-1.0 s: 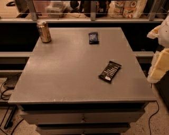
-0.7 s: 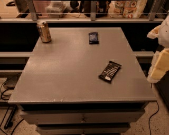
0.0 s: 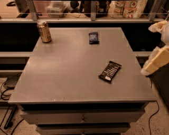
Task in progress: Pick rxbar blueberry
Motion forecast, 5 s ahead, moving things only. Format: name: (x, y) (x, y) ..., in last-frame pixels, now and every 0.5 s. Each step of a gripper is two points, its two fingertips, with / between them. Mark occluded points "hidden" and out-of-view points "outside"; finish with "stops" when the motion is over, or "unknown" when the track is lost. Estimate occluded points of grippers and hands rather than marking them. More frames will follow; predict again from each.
robot gripper: (143, 73)/(149, 29) (133, 61)/(145, 20) (128, 55)/(140, 16) (117, 52)/(130, 17) (107, 48)/(121, 18) (98, 45)/(113, 20) (93, 44)/(108, 22) (88, 43)/(103, 25) (84, 42)/(100, 27) (84, 43)/(100, 28) (84, 45)/(99, 30)

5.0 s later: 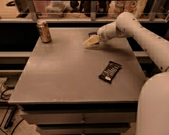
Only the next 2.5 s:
dark blue rxbar blueberry: (94, 38) (93, 38) (92, 39) (91, 40) (89, 40) (88, 32)
robot gripper: (84, 45)/(99, 30) (85, 45)/(96, 33) (86, 44)/(93, 36) (86, 43)/(91, 37) (86, 42)/(88, 39) (86, 35)/(89, 29)

